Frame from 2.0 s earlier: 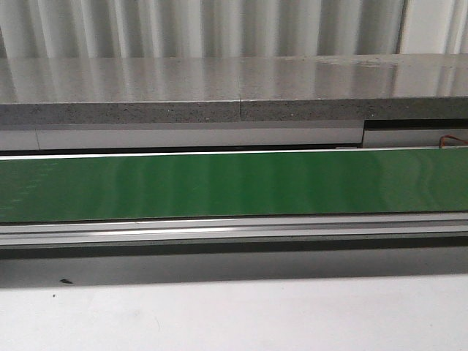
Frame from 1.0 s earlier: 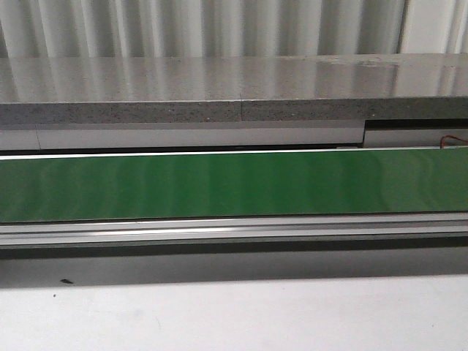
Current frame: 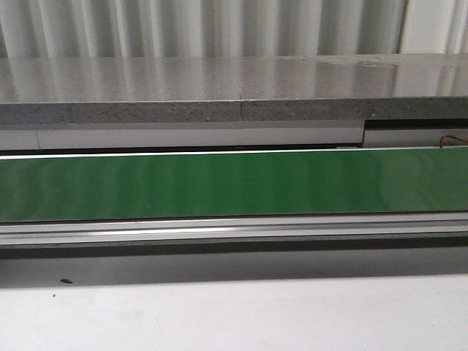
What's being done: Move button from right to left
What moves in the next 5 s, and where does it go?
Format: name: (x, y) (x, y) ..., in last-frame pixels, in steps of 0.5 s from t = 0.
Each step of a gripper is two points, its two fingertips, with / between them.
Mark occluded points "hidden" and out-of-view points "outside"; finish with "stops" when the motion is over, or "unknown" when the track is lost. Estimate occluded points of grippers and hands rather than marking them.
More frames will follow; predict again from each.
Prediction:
push button with yellow cap and blue base: hidden hidden hidden hidden hidden hidden hidden hidden hidden (454, 160) (424, 163)

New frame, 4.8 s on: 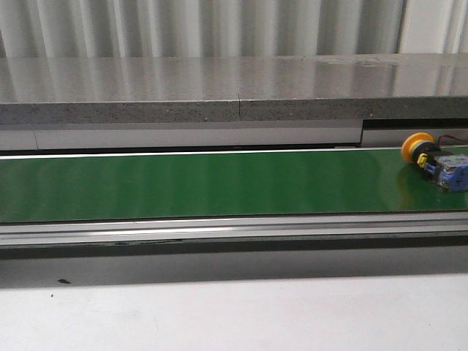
push button with yellow cap and blue base: (437, 162) (404, 163) (370, 164) (335, 165) (301, 166) (267, 167) (232, 168) (197, 169) (135, 170) (79, 148) (27, 121)
robot's left gripper: outside outside outside outside outside outside outside (49, 140)/(106, 119) (99, 180)/(159, 166) (103, 208)/(134, 206) (23, 155)/(56, 154)

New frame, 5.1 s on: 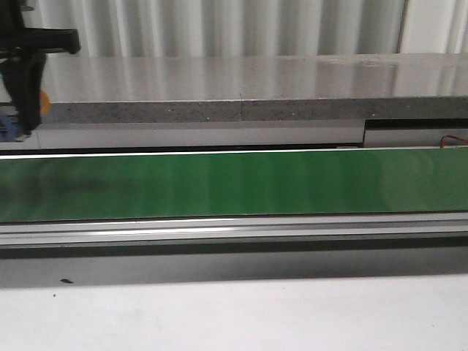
robot's left gripper: outside/(29, 149) outside outside outside outside outside outside outside stops

